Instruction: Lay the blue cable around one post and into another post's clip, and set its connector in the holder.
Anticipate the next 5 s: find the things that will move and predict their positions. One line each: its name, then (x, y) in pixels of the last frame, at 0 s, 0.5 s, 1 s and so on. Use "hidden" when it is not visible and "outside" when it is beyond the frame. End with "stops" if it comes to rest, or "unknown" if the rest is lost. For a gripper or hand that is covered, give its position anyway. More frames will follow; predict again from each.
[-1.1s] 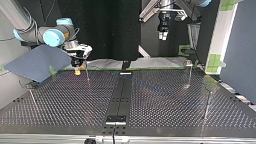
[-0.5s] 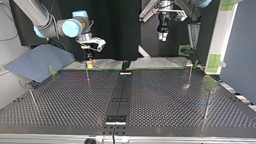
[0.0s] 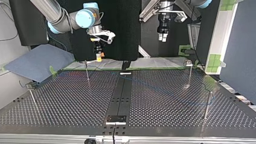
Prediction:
robot's right gripper: (100, 57) (109, 49) (121, 40) stops

